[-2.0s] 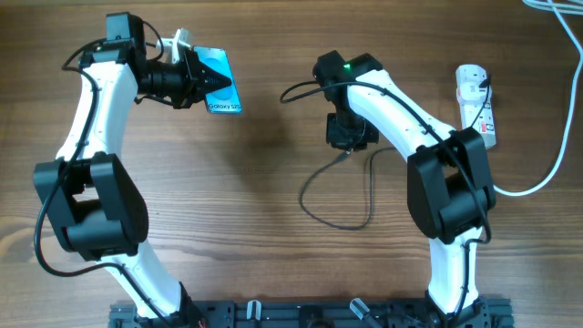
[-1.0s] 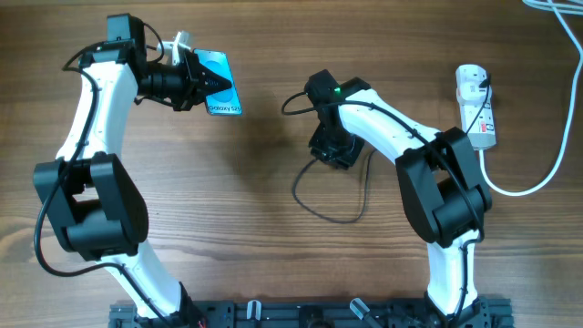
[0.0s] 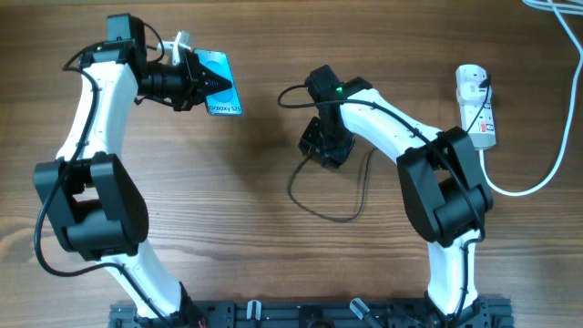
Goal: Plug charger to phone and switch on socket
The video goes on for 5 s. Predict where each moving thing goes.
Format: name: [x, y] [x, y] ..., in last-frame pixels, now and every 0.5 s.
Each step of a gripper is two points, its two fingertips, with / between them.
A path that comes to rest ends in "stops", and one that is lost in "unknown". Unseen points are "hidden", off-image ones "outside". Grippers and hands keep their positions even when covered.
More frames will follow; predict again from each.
blue Galaxy S25 phone: [218, 82] [222, 83] [222, 83] [222, 82] [222, 78] [231, 60] [242, 53] [259, 49] [266, 45] [279, 44] [282, 44]
black charger cable: [367, 167] [367, 167] [372, 169] [372, 168] [375, 168] [371, 163] [355, 152] [353, 149] stops
robot's left gripper: [229, 86]/[229, 86] [234, 87]/[234, 87] [234, 87]/[234, 87] [233, 87]/[233, 86] [233, 81]/[234, 80] [243, 63]/[243, 62] [249, 54]/[249, 54] [277, 53]/[277, 53] [281, 50]/[281, 50] [292, 49]/[292, 49] [294, 49]/[294, 49]
robot's right gripper: [307, 154]/[325, 164] [321, 149]/[332, 156] [329, 151]/[330, 151] [325, 150]/[334, 153] [321, 148]/[321, 148] [303, 148]/[303, 147] [296, 140]/[296, 139] [286, 131]/[286, 130] [276, 126]/[276, 126] [279, 120]/[279, 120] [285, 120]/[286, 120]

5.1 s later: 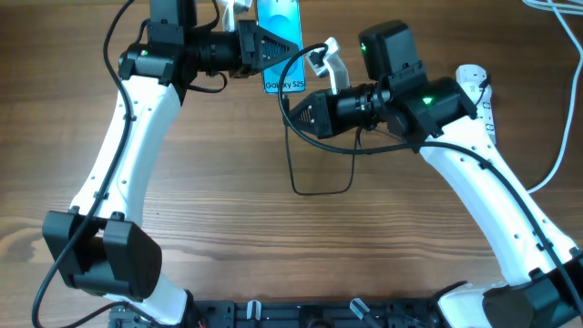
robot's left gripper: [294, 50]/[294, 50] [294, 50]/[294, 50] [294, 51]/[294, 51] [302, 55]/[302, 55] [301, 57]/[301, 57] [300, 57]/[301, 57] [300, 57]/[300, 57] [298, 59]/[299, 59] stops

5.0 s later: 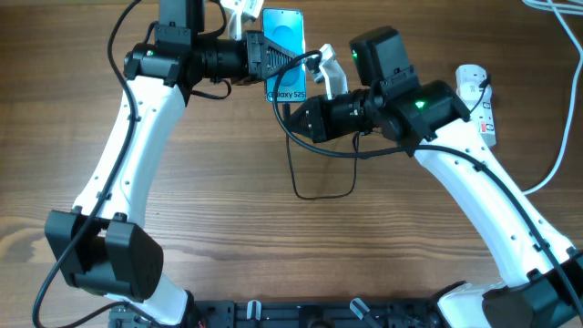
robot's right gripper: [287, 123]/[288, 122] [287, 123]/[288, 122] [287, 122]/[288, 122] [284, 119]/[285, 119] [282, 118]/[282, 118] [282, 114]/[283, 114] [276, 105]/[290, 103] [289, 115]/[307, 114] [280, 128]/[294, 126] [284, 129]/[293, 128] [286, 129]/[287, 129]

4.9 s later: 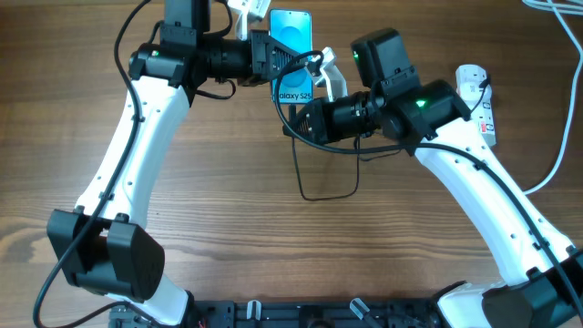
blue Galaxy S25 phone: [291, 56] [287, 54] [287, 52] [285, 57] [283, 62] [292, 67] [295, 64] [295, 64] [271, 93] [273, 111] [272, 117]
black charger cable: [358, 150] [358, 149] [356, 149] [355, 150] [354, 150] [356, 155] [358, 157] [358, 158] [353, 161] [353, 167] [354, 168]
robot's left gripper: [304, 62]/[304, 62] [300, 60]/[300, 60] [300, 60]/[300, 60] [297, 60]/[297, 60] [293, 63]/[293, 63] [306, 73]/[306, 73] [308, 69]/[308, 69] [307, 69]/[307, 69] [277, 100]/[277, 100] [278, 120]/[278, 120] [276, 125]/[276, 125]
robot's right gripper: [286, 129]/[287, 129] [282, 126]/[282, 126] [280, 125]/[281, 125] [278, 123]/[278, 123] [264, 112]/[289, 112] [300, 88]/[320, 87] [302, 95]/[309, 93] [300, 91]/[316, 88] [321, 95]/[357, 98] [338, 113]/[379, 116] [339, 113]/[380, 116]

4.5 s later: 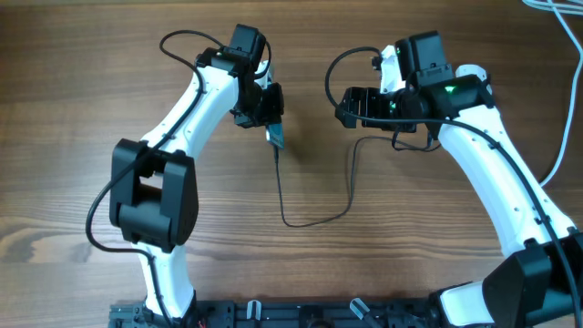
blue Galaxy S25 phone: [273, 111] [272, 117] [270, 123] [269, 128] [269, 129] stops
robot's left gripper: [278, 120]/[278, 120] [276, 125]/[276, 125] [271, 133]/[271, 133] [267, 134]/[274, 133] [267, 134]/[275, 133] stops

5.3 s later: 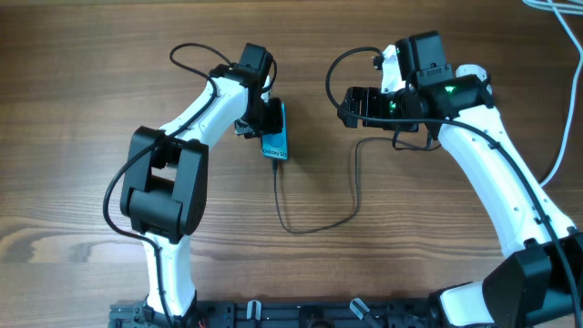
robot's left gripper: [265, 133]/[279, 131] [267, 133]/[281, 130] [267, 133]/[282, 130] [266, 133]/[283, 130] [263, 133]/[285, 130] [263, 133]/[283, 130] [219, 121]/[253, 110] [184, 127]/[218, 109] [185, 139]/[220, 121] stops
robot's right gripper: [340, 112]/[381, 116] [340, 112]/[381, 116] [340, 112]/[381, 116] [340, 112]/[381, 116] [340, 112]/[381, 116] [340, 112]/[381, 116] [340, 112]/[382, 116] [340, 112]/[382, 116] [340, 112]/[382, 116] [338, 102]/[379, 106] [386, 49]/[438, 62]

